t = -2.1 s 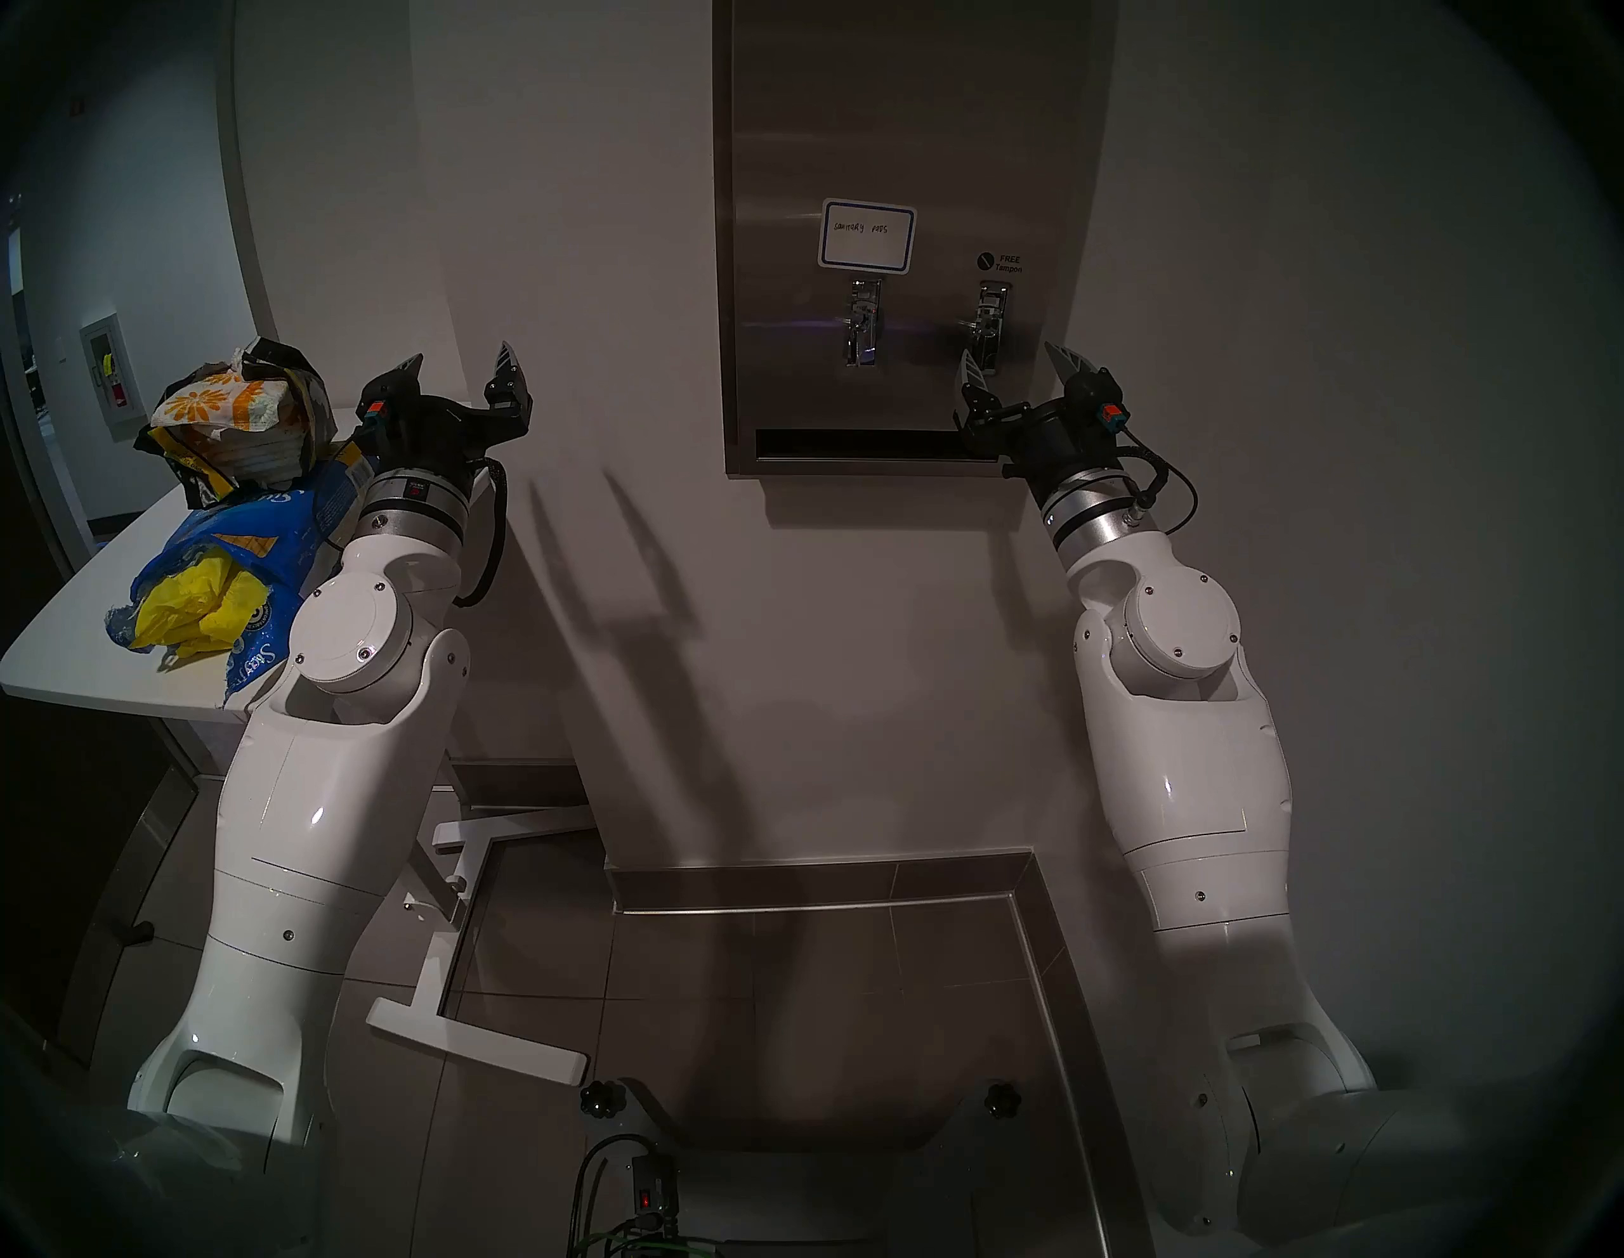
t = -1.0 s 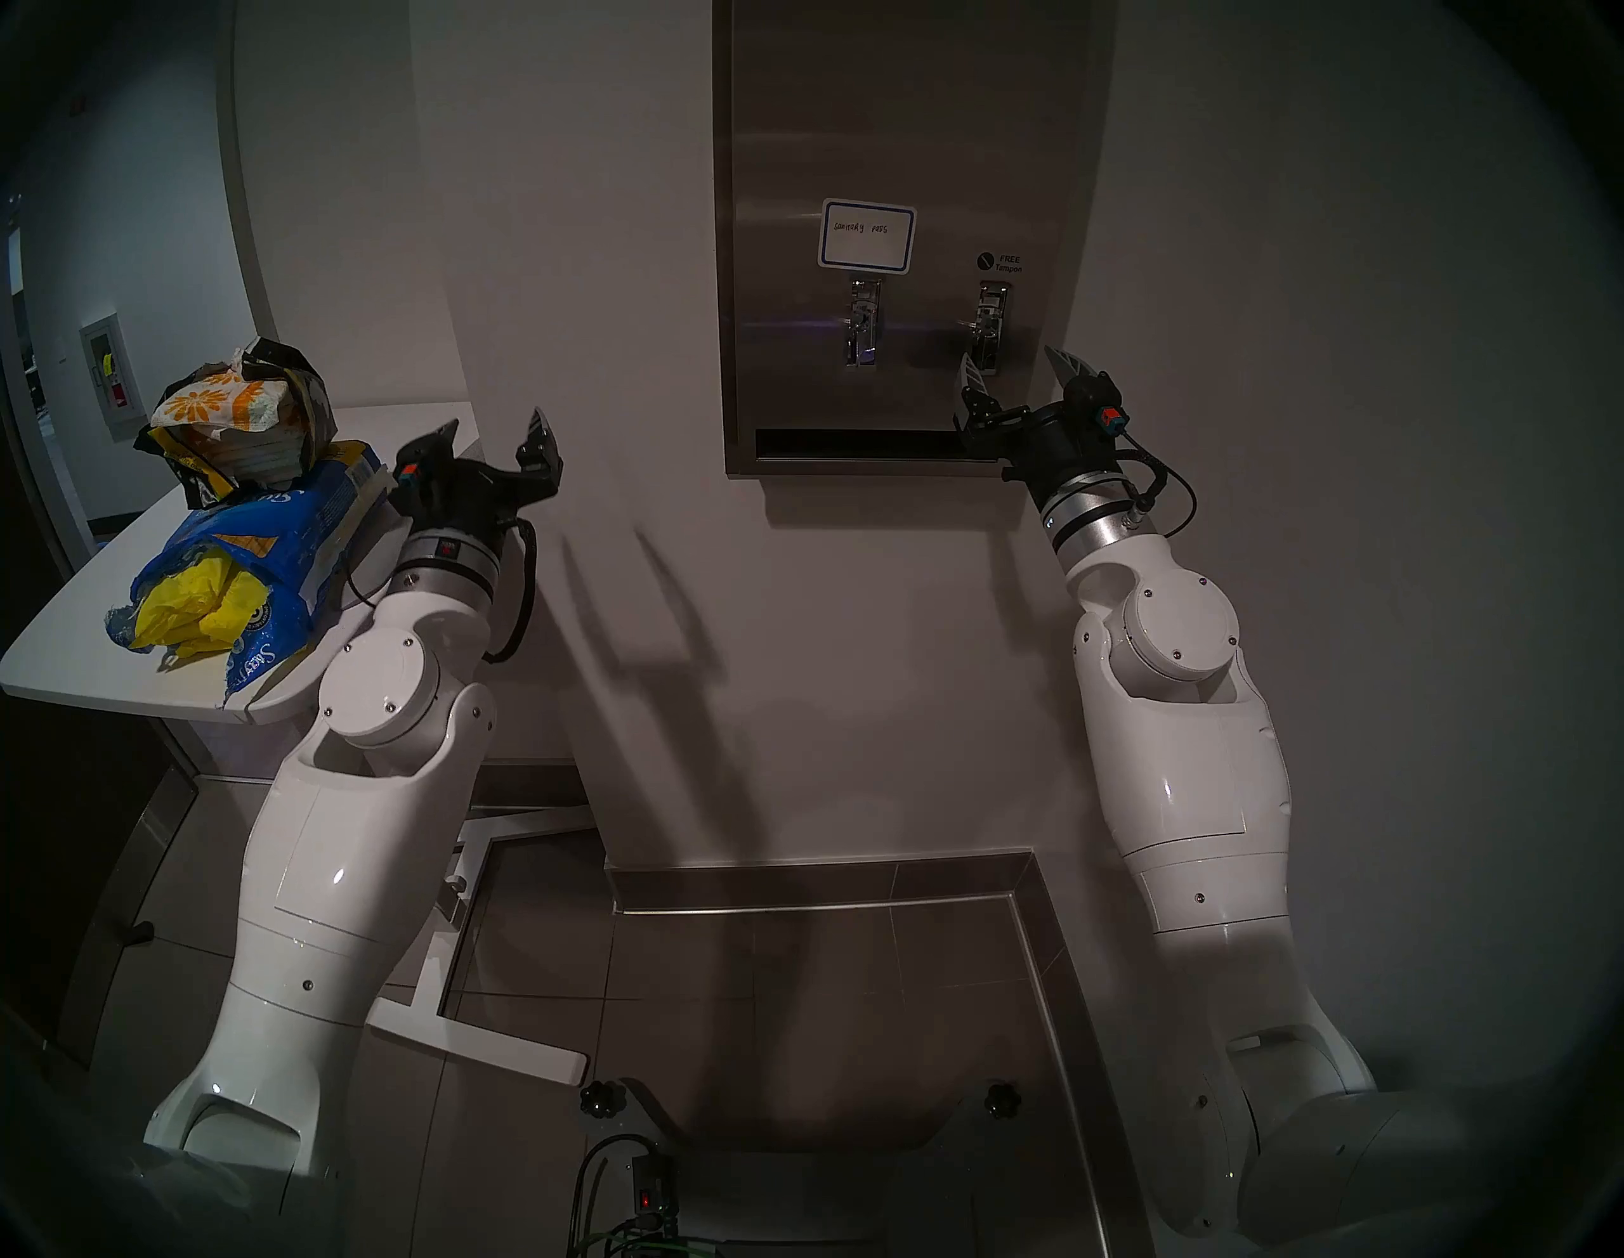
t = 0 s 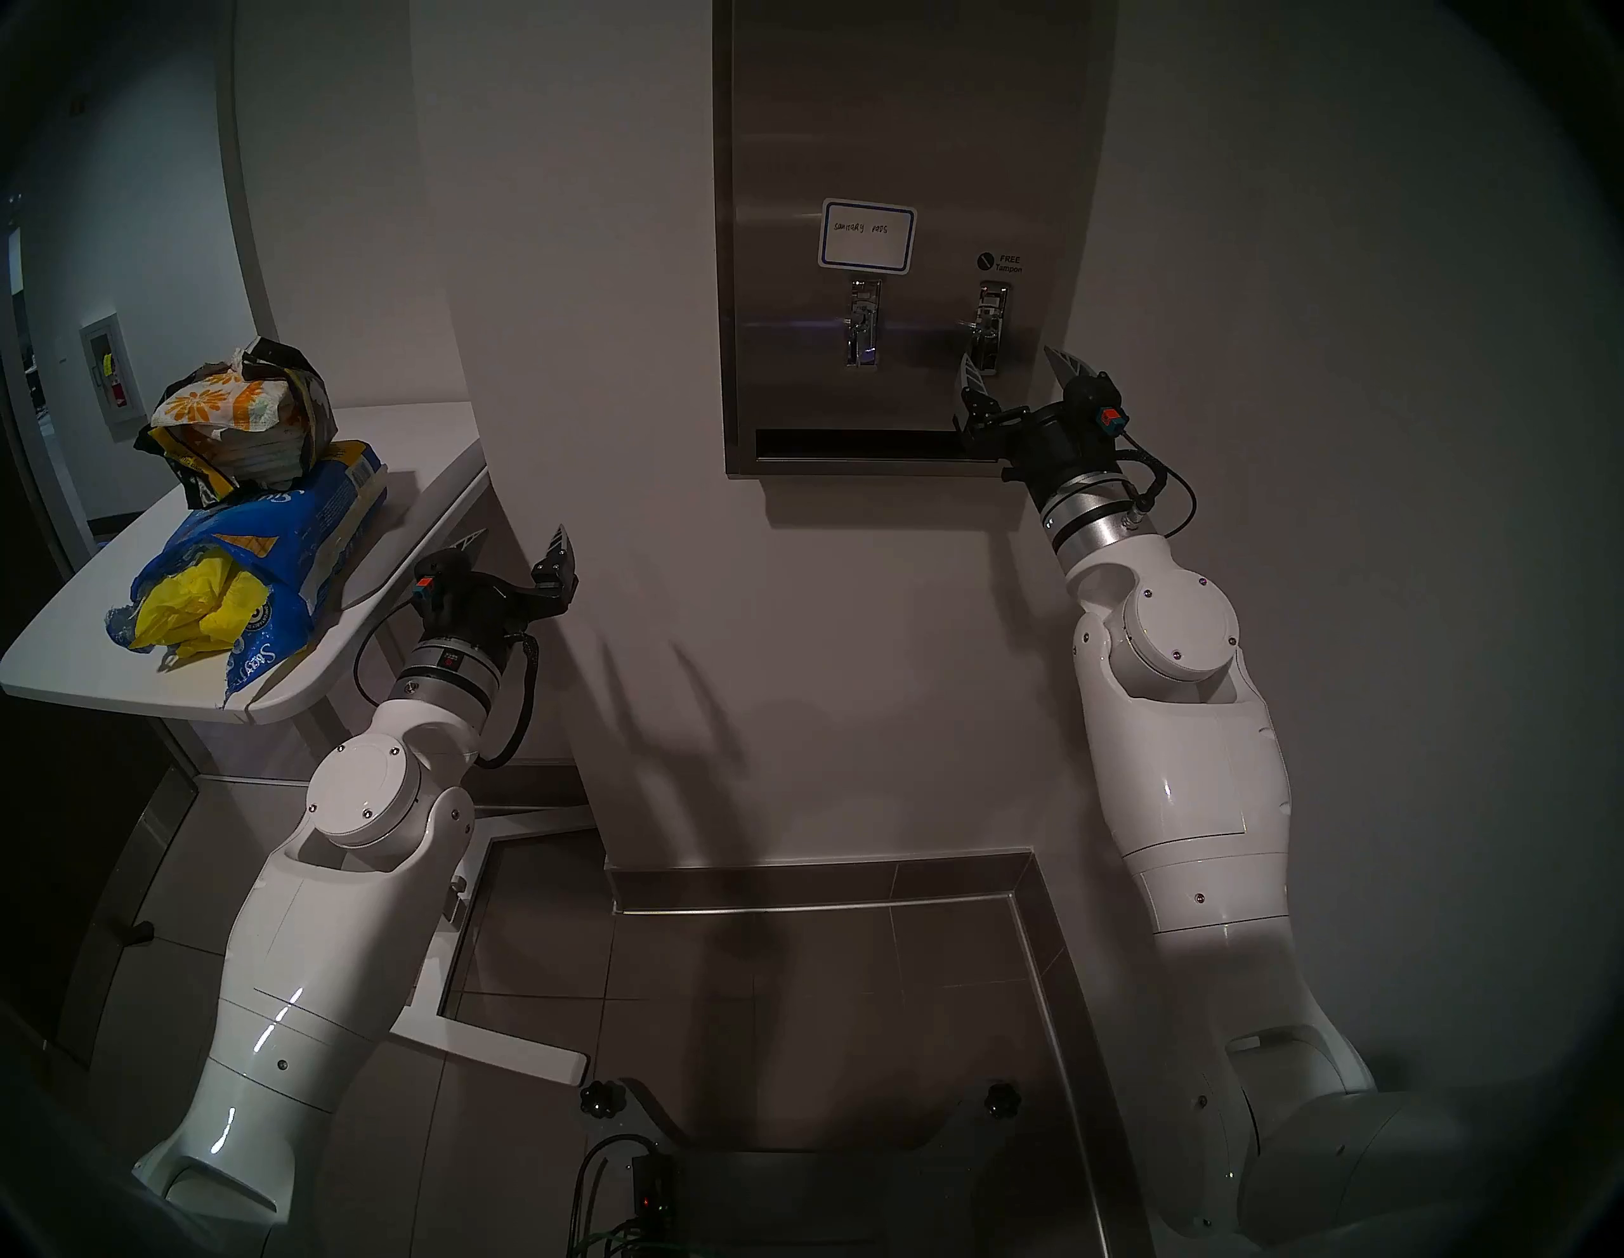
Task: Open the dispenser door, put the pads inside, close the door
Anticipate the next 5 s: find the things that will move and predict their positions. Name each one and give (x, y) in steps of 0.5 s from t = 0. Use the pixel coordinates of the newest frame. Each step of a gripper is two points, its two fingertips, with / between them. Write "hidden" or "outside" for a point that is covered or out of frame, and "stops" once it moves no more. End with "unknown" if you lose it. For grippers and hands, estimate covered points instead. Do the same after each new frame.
robot's left gripper: (473, 555)/(548, 551) (507, 582)/(581, 581) stops
robot's right gripper: (1063, 376)/(985, 385) (1063, 376)/(985, 385) (1061, 380)/(984, 389) (1053, 408)/(976, 422) (1051, 427)/(973, 445) (1047, 441)/(974, 459) (1049, 437)/(991, 452) (1026, 440)/(1002, 447) (1018, 440)/(1007, 443) stops

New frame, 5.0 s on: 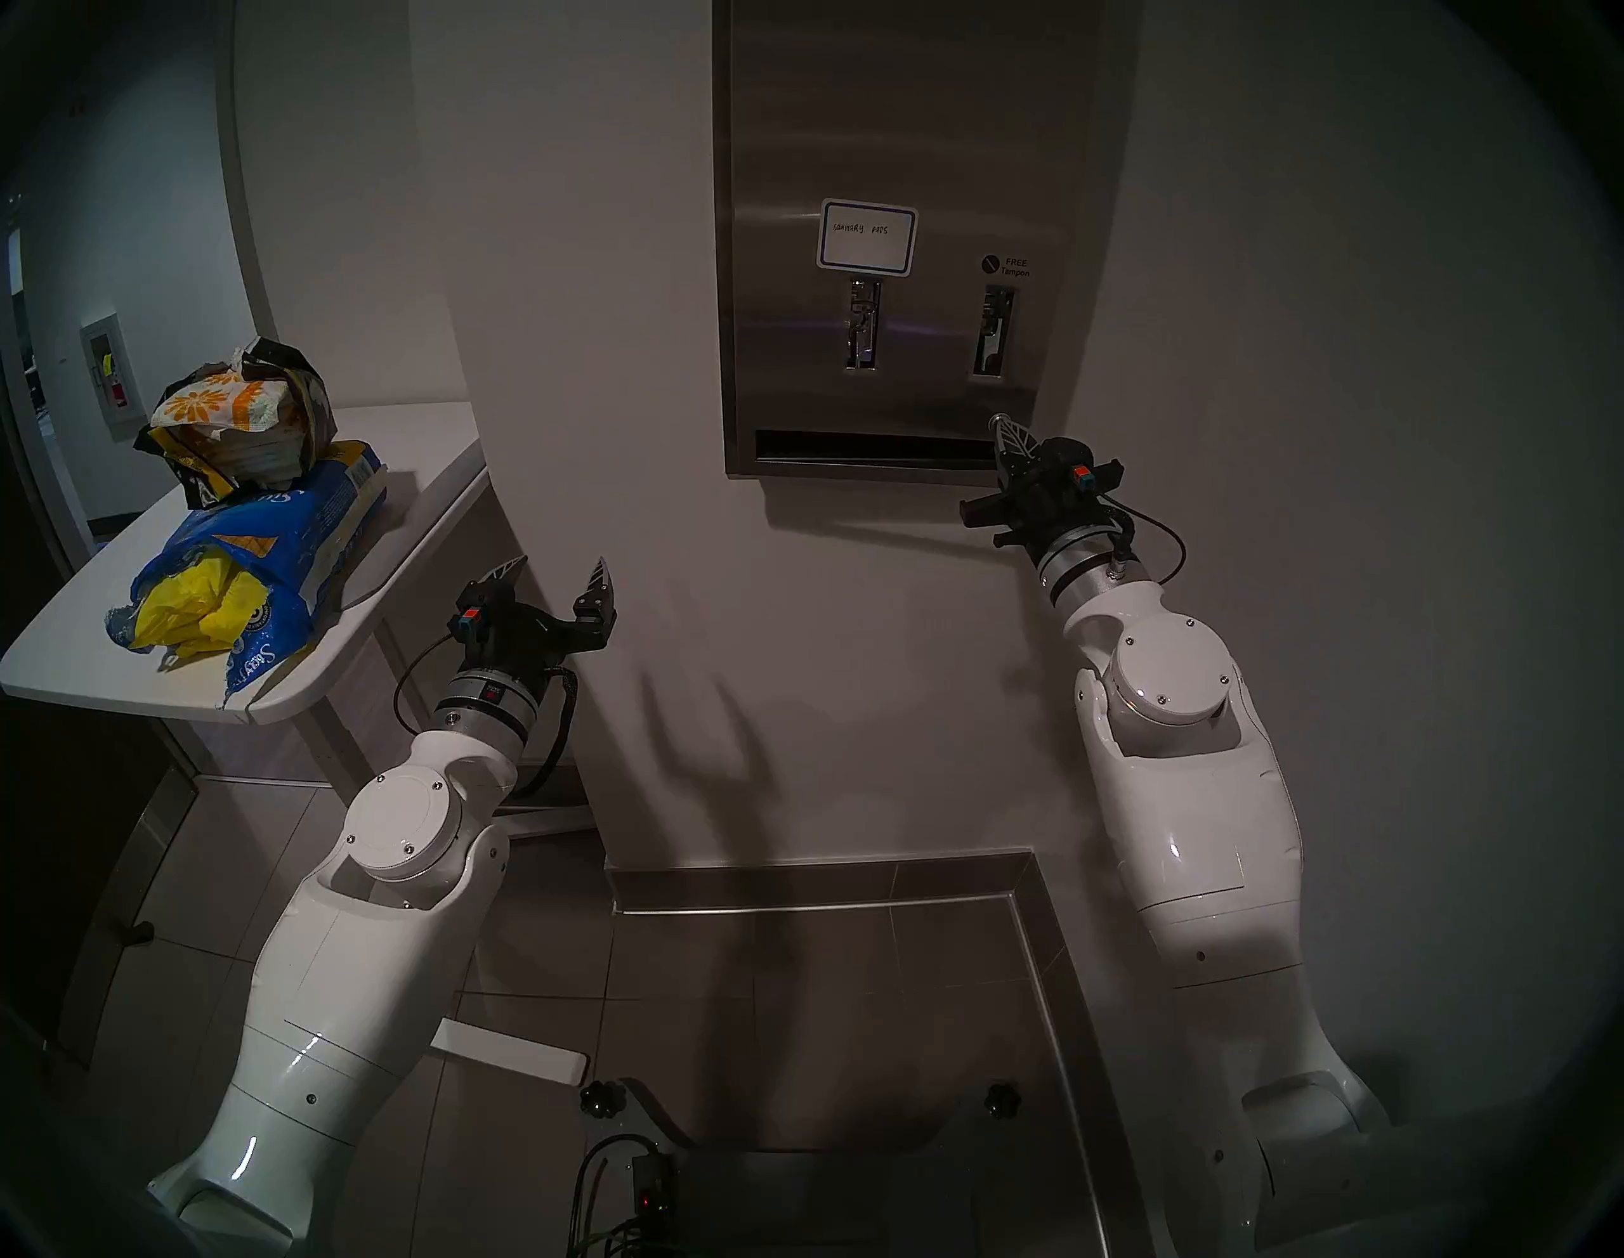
stainless steel dispenser door: (903, 226) (903, 231) (903, 231) (903, 231) (903, 231) (903, 231) (903, 231) (904, 233) (905, 240) (889, 251) (817, 268)
robot's right gripper: (1018, 448)/(1016, 448) (1019, 450)/(1017, 451) (1057, 472)/(1054, 473) (1106, 491)/(1103, 492) (1090, 484)/(1088, 485) (1058, 453)/(1056, 454) (1058, 449)/(1056, 450) (1067, 450)/(1066, 451) (1075, 462)/(1074, 463) (1050, 497)/(1049, 499) (1042, 498)/(1041, 500)

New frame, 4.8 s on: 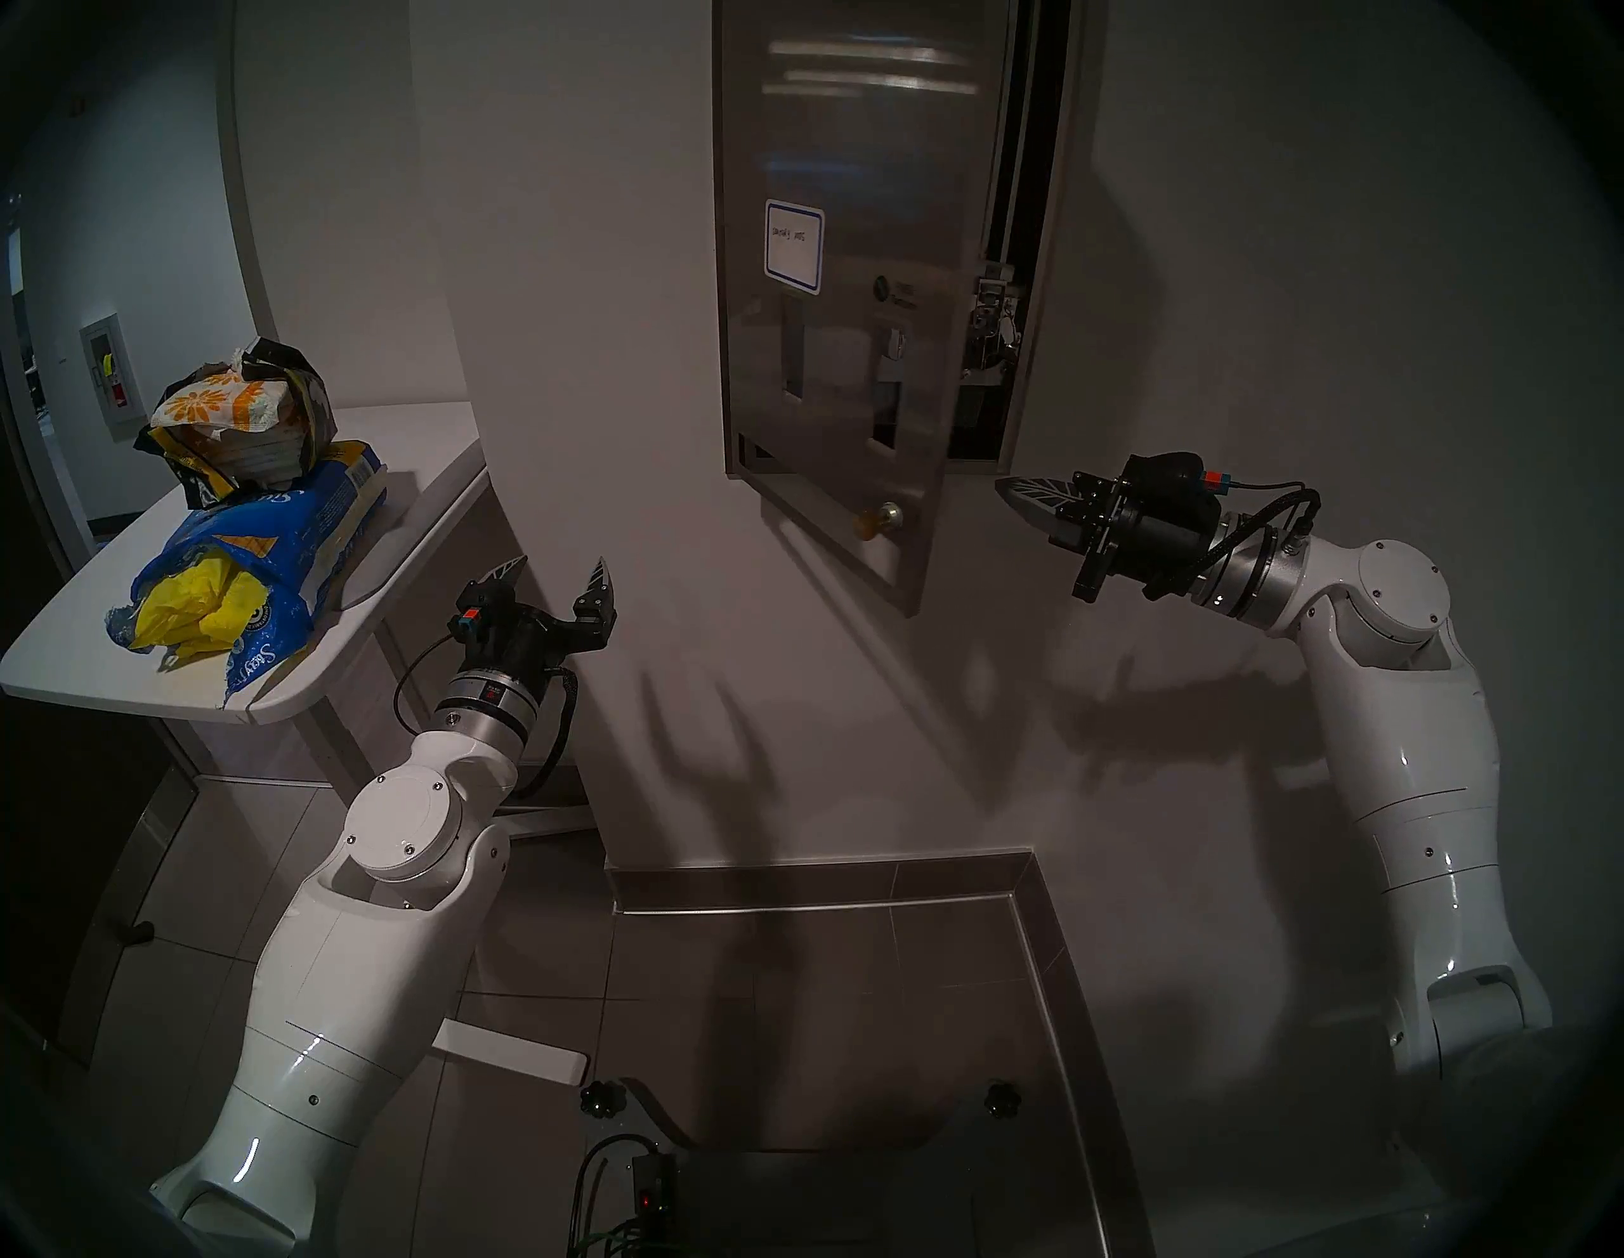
stainless steel dispenser door: (855, 259) (759, 282) (708, 282) (718, 284) (754, 282) (803, 270) (832, 264) (819, 267) (765, 279) (715, 283) (659, 271)
robot's left gripper: (512, 582)/(587, 584) (511, 582)/(587, 584) (515, 592)/(590, 593) (552, 649)/(622, 657) (611, 667)/(676, 686) (626, 665)/(689, 689) stops
robot's right gripper: (1046, 501)/(1045, 502) (1033, 485)/(1032, 487) (1025, 472)/(1024, 474) (1026, 465)/(1025, 467) (1013, 457)/(1012, 458) (968, 440)/(967, 442) (917, 409)/(916, 410) (908, 388)/(907, 390) (859, 378)/(859, 380) (792, 340)/(791, 342) (717, 301)/(716, 303)

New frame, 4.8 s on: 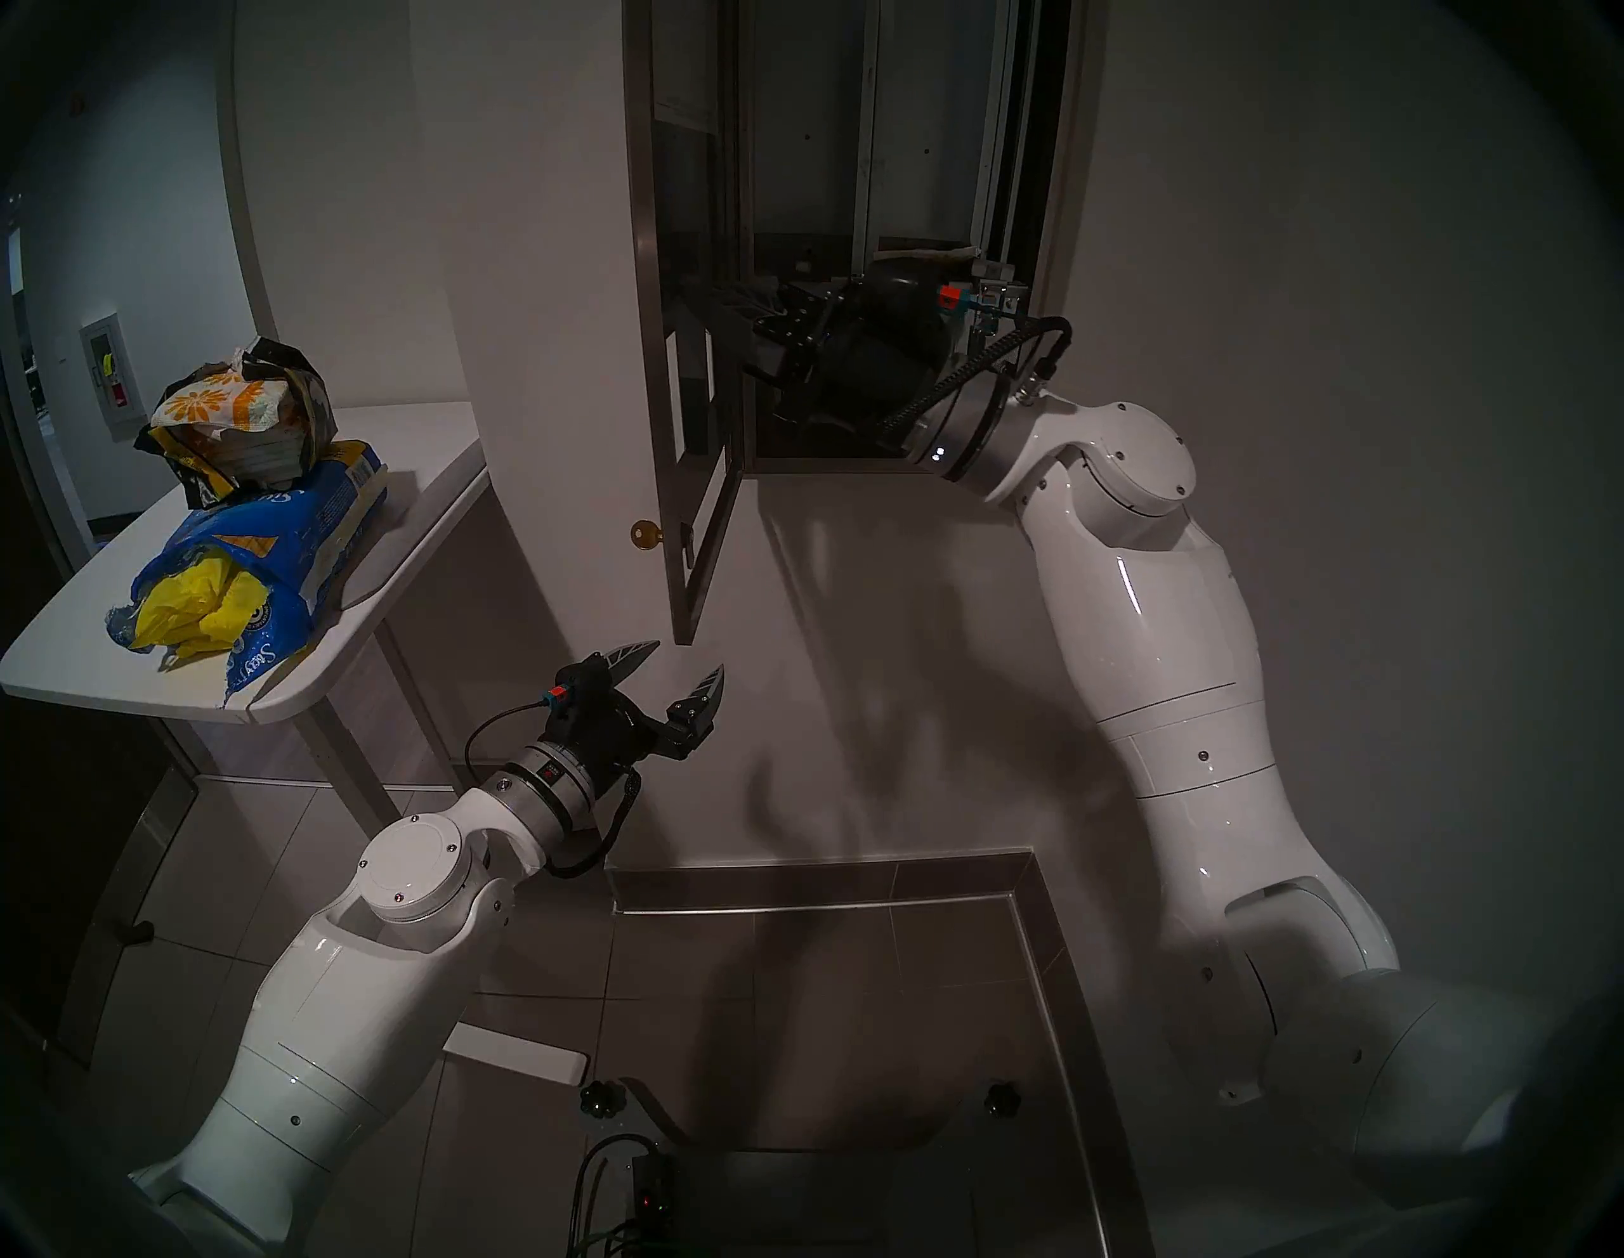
stainless steel dispenser door: (688, 277) (617, 262) (587, 249) (584, 237) (581, 226) stops
robot's right gripper: (746, 315)/(745, 317) (680, 285)/(679, 286) (645, 273)/(644, 274) (645, 269)/(643, 270) (636, 268)/(634, 270) (636, 265)/(634, 266) (695, 259)/(693, 260) (796, 216)/(794, 217) (909, 218)/(907, 219) (1001, 211)/(999, 212) (1133, 242)/(1131, 242)

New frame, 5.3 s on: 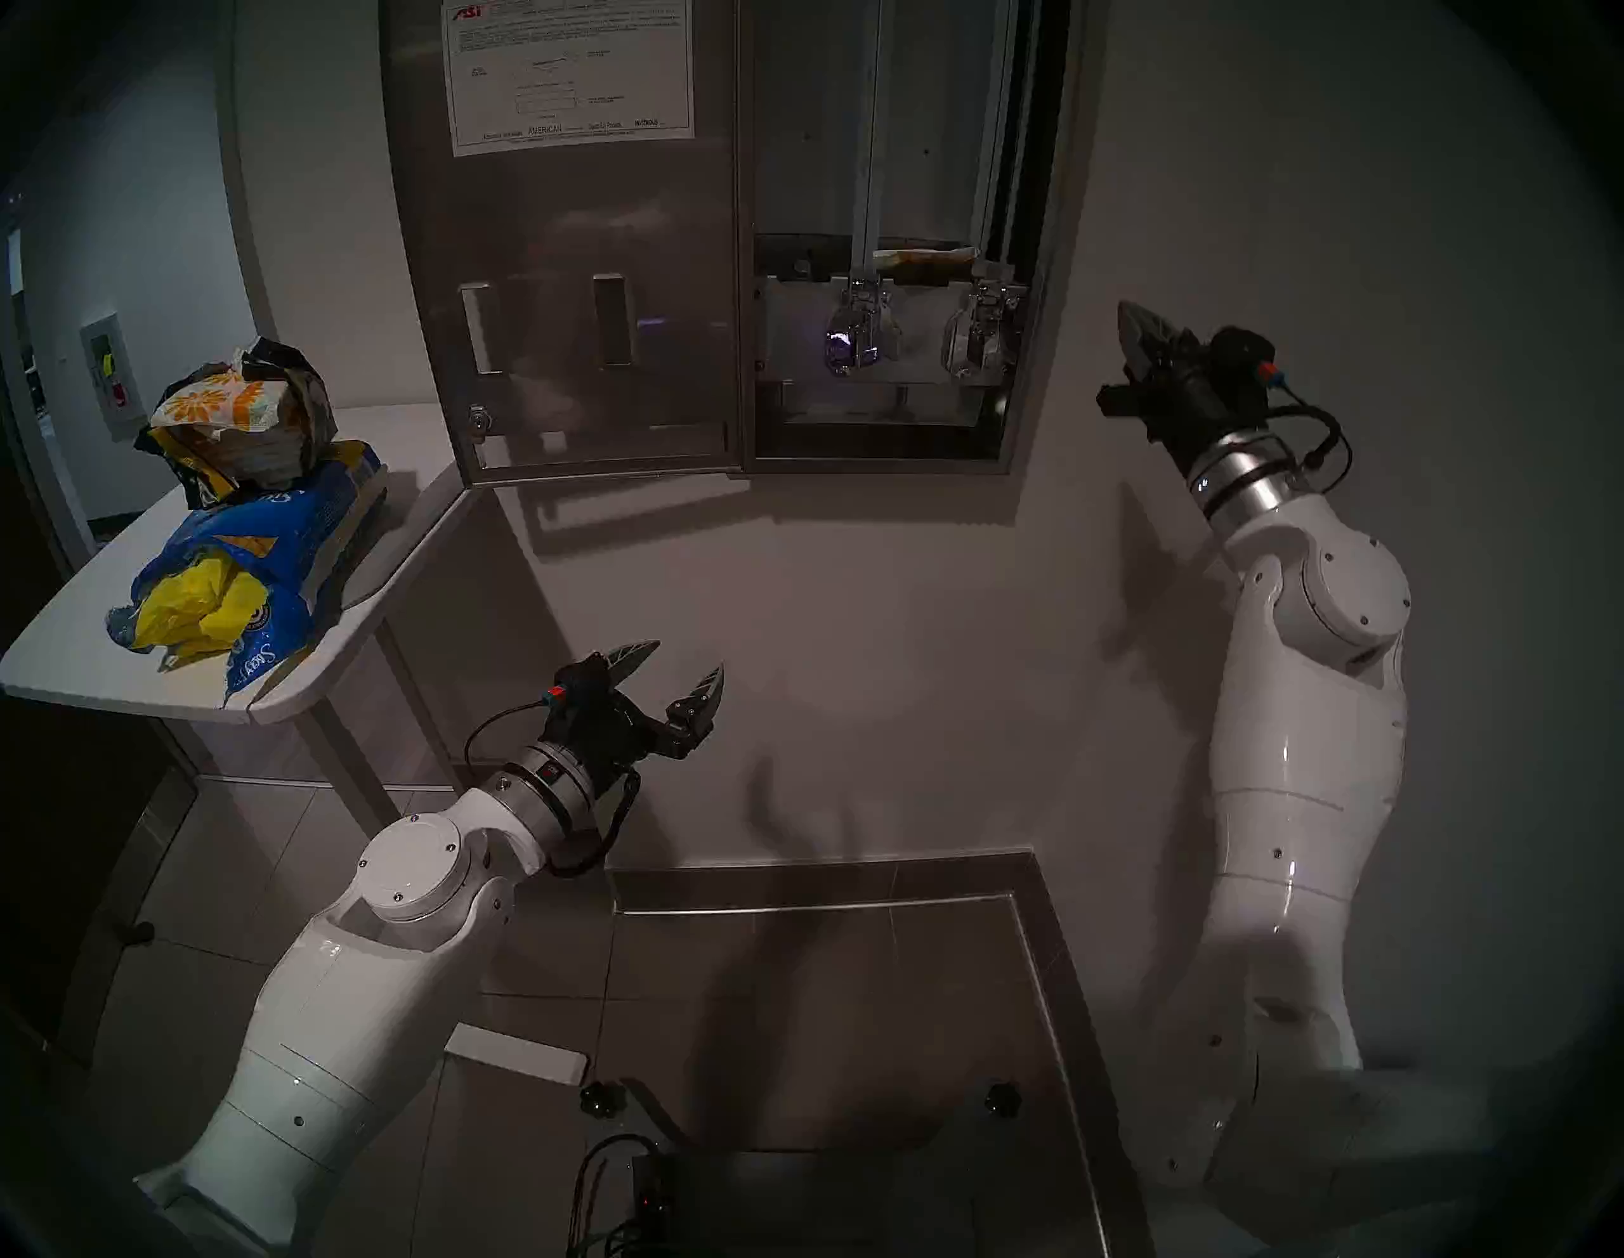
robot's left gripper: (633, 663)/(696, 688) (633, 662)/(696, 688) (632, 662)/(695, 687) (639, 655)/(702, 684) (629, 614)/(691, 657) (613, 609)/(675, 657) (612, 606)/(674, 654) (659, 611)/(721, 665) (691, 615)/(758, 691) (650, 619)/(718, 720) (545, 605)/(613, 709)
robot's right gripper: (1151, 328)/(1149, 328) (1144, 455)/(1142, 455) (1127, 493)/(1124, 493) stops

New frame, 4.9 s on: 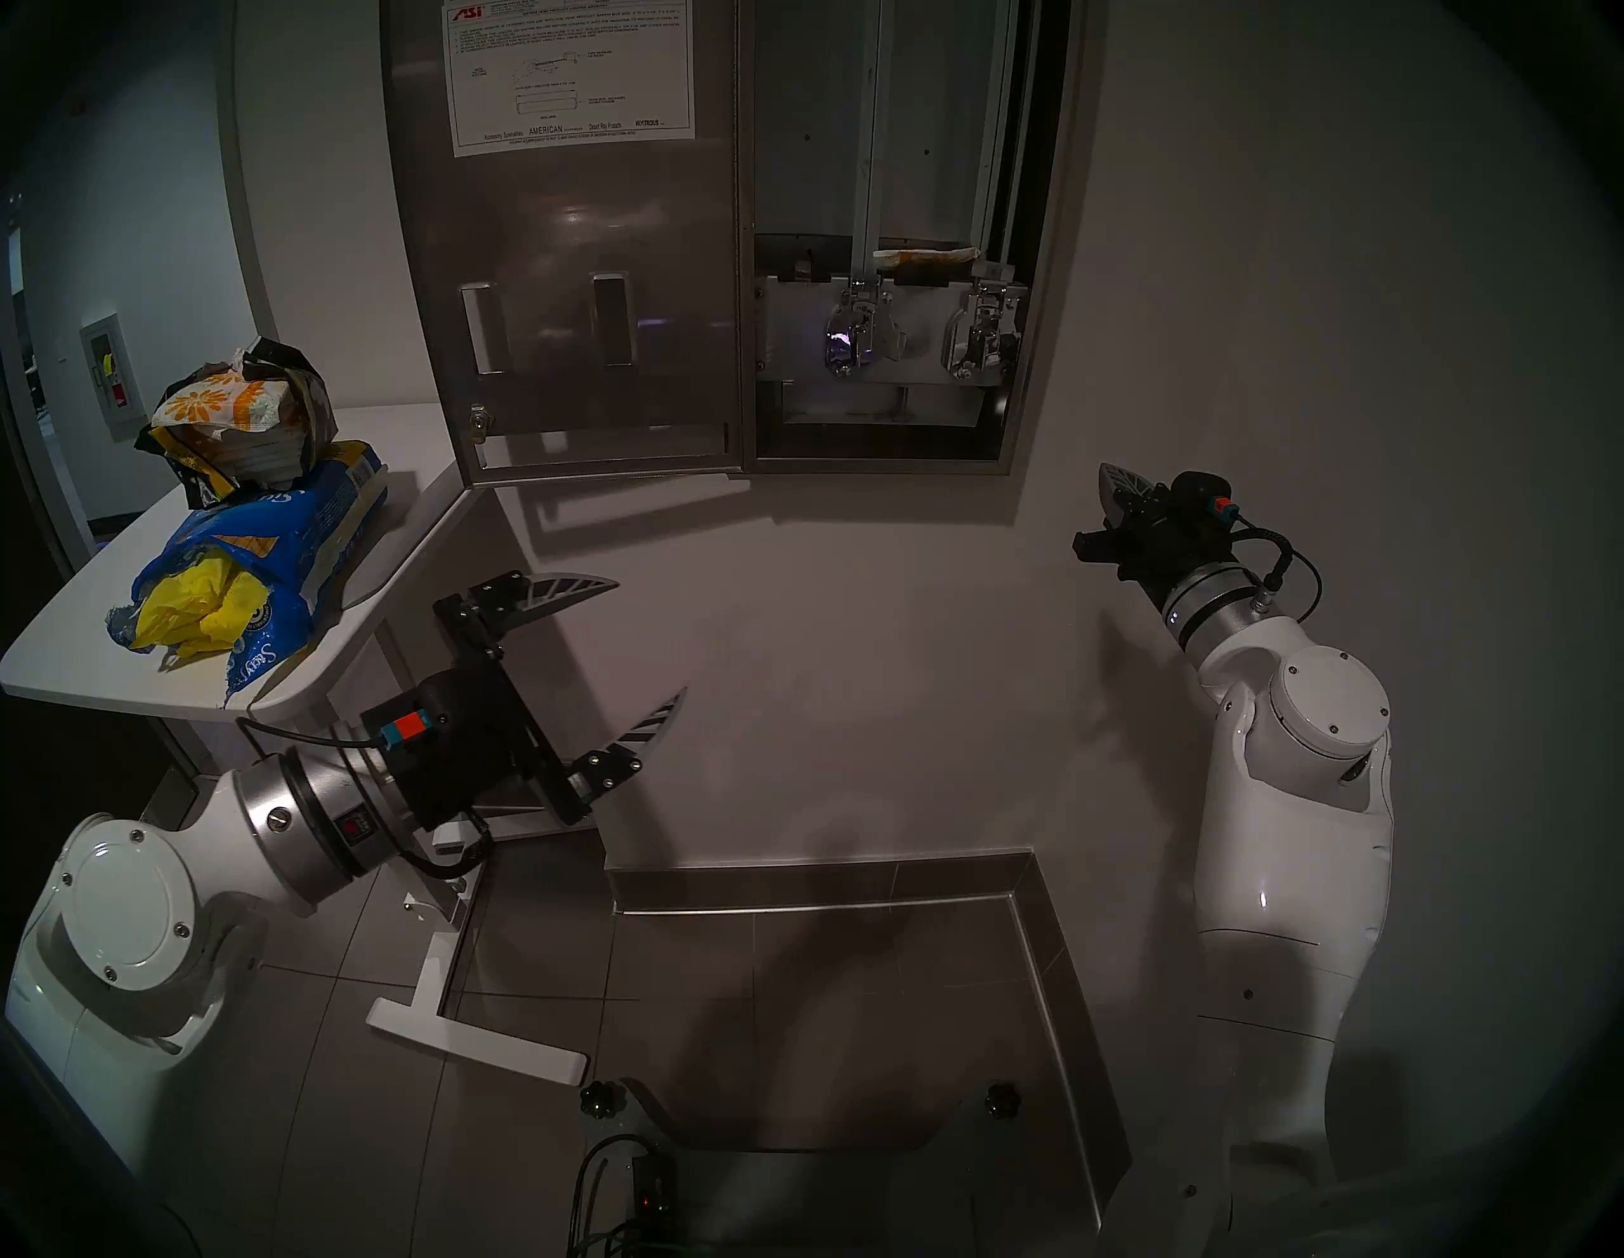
robot's left gripper: (570, 609)/(637, 714) (444, 583)/(517, 689) (328, 581)/(404, 691) (187, 580)/(262, 696) (138, 599)/(207, 712) (110, 594)/(173, 702) (89, 599)/(139, 702) (80, 604)/(116, 702) stops

